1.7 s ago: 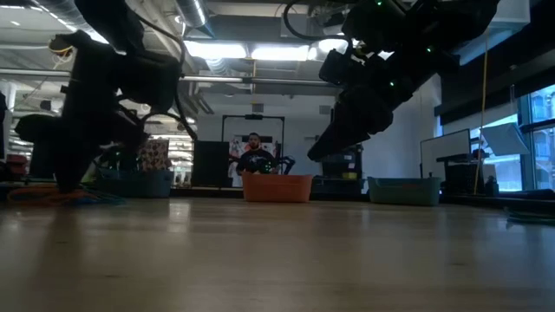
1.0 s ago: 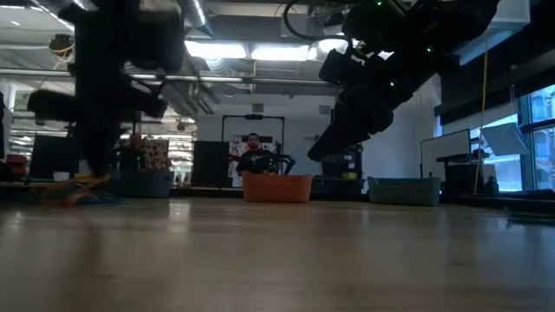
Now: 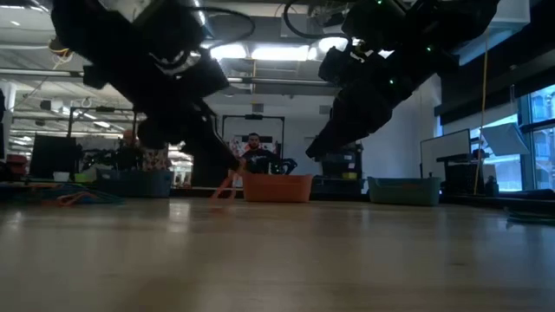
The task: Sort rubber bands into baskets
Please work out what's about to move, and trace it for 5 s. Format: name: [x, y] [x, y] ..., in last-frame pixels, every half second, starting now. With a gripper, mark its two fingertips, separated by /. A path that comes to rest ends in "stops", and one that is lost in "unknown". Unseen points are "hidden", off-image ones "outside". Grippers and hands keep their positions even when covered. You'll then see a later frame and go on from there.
orange rubber band: [227, 184] [238, 199] [245, 209] [245, 209] [255, 206] [263, 169] [279, 165] hidden hidden hidden hidden
robot's left gripper: [236, 166]/[236, 166] [246, 172]/[245, 175] [218, 163]/[214, 166] [213, 165]/[208, 168] [210, 168]/[205, 170] [207, 171]/[203, 173] [208, 170]/[204, 172] [208, 170]/[203, 172] [207, 171]/[203, 173] [176, 165]/[170, 166] [76, 172]/[78, 176]
robot's right gripper: [309, 154]/[310, 153] [303, 148]/[306, 150] [278, 166]/[284, 164] [264, 208]/[269, 202] [272, 209]/[272, 208] [290, 147]/[290, 146] [296, 158]/[296, 158] [297, 165]/[306, 163] [319, 132]/[324, 133] [328, 152]/[326, 152] [321, 178]/[320, 175]

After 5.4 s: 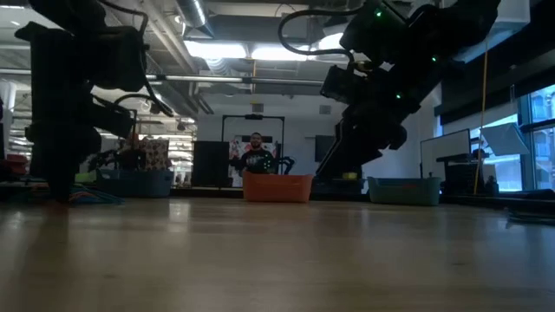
orange rubber band: [73, 198] [83, 196] [137, 173] [210, 155] [238, 194] [241, 207] [239, 208] [239, 207] [239, 206] [249, 190] [270, 157]
robot's left gripper: [60, 193]/[62, 197] [80, 196]/[80, 196] [111, 169]/[111, 169] [205, 141]/[204, 141] [233, 189]/[233, 189] [222, 206]/[222, 206] [223, 205]/[223, 205] [226, 202]/[224, 204] [209, 171]/[203, 173] [193, 158]/[187, 159] [195, 161]/[191, 161]
robot's right gripper: [320, 178]/[320, 174] [320, 177]/[319, 174] [320, 177]/[319, 174] [313, 171]/[313, 169] [280, 177]/[283, 177] [254, 212]/[257, 204] [250, 212]/[251, 208] [253, 209]/[253, 209] [257, 205]/[257, 204] [264, 198]/[265, 198] [289, 136]/[289, 135]

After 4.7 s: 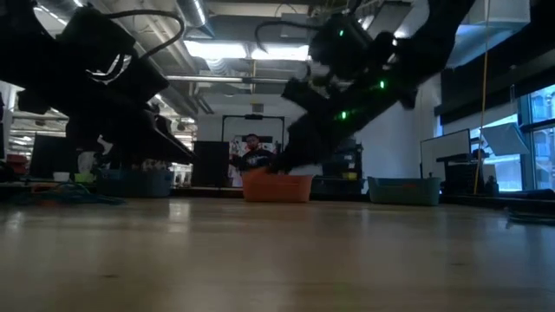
orange rubber band: [259, 175] [277, 145] hidden hidden hidden hidden hidden hidden hidden hidden hidden
blue rubber band: [531, 218] [531, 218] [531, 218] [531, 218] [531, 218] [531, 218] [531, 218] [493, 206] [399, 179] [342, 168] [321, 168]
robot's left gripper: [194, 160]/[188, 160] [196, 161]/[192, 161] [195, 161]/[192, 161] [195, 161]/[192, 161] [195, 162]/[191, 161] [197, 159]/[192, 160] [197, 159]/[192, 160] [197, 159]/[192, 160] [199, 155]/[195, 156] [206, 145]/[202, 144] [237, 120]/[234, 118]
robot's right gripper: [272, 169]/[273, 169] [298, 139]/[298, 138] [302, 152]/[310, 151] [337, 120]/[342, 122] [457, 137]/[456, 144] [519, 197]/[526, 198] [525, 224]/[528, 224] [472, 203]/[472, 203] [376, 142]/[376, 143] [341, 113]/[341, 113] [311, 118]/[311, 118]

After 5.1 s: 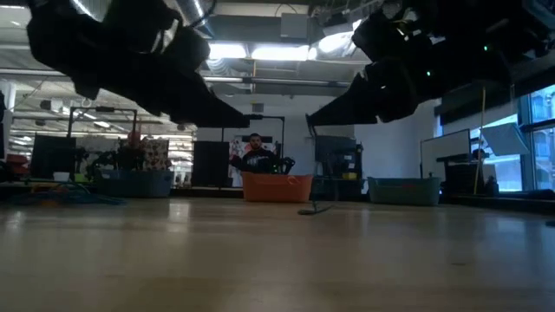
blue rubber band: [318, 168] [308, 159] [299, 161] [289, 167] [260, 159] [207, 146] [166, 147] hidden hidden hidden hidden
robot's left gripper: [246, 123]/[244, 121] [294, 130]/[292, 129] [316, 118]/[312, 117] [308, 131]/[308, 131] [273, 117]/[273, 117] [215, 94]/[215, 95] [174, 108]/[175, 108] [156, 122]/[160, 124] [163, 138]/[170, 141] [154, 164]/[153, 162] [135, 181]/[136, 182]
robot's right gripper: [310, 122]/[310, 122] [306, 108]/[306, 108] [303, 113]/[302, 113] [292, 114]/[292, 116] [322, 115]/[321, 114] [319, 158]/[321, 155] [319, 174]/[323, 171] [318, 173]/[322, 170] [318, 173]/[322, 170] [317, 172]/[321, 168] [315, 171]/[317, 170]

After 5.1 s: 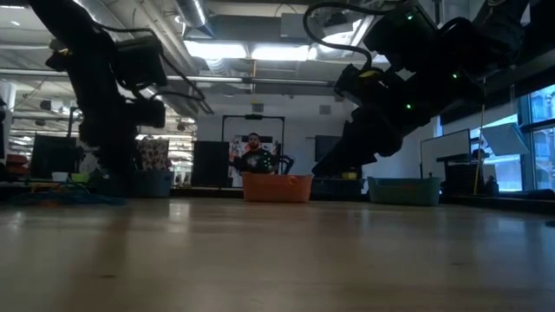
blue rubber band: [88, 197] [88, 197] [103, 191] [118, 185] [136, 163] [146, 141] [148, 141] [146, 159] hidden hidden hidden
robot's left gripper: [131, 188]/[130, 189] [125, 197]/[123, 198] [126, 204]/[124, 205] [155, 174]/[155, 174] [181, 115]/[181, 115] [176, 98]/[176, 98] [161, 97]/[161, 97] [157, 124]/[157, 124] [150, 138]/[153, 140] [165, 139]/[171, 142] [166, 147]/[169, 148]

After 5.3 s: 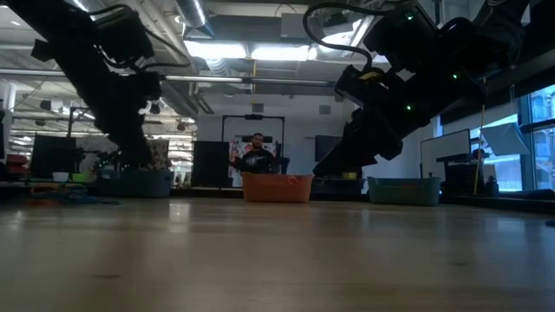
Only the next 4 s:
blue rubber band: [84, 199] [84, 199] [84, 199] [86, 199] [87, 199] [98, 192] [121, 178] [152, 160] [177, 152]
robot's left gripper: [146, 160]/[148, 160] [123, 169]/[127, 170] [116, 181]/[118, 182] [110, 199]/[110, 202] [117, 200]/[117, 200] [132, 188]/[132, 188] [147, 156]/[147, 156] [164, 119]/[165, 119] [181, 117]/[181, 117]

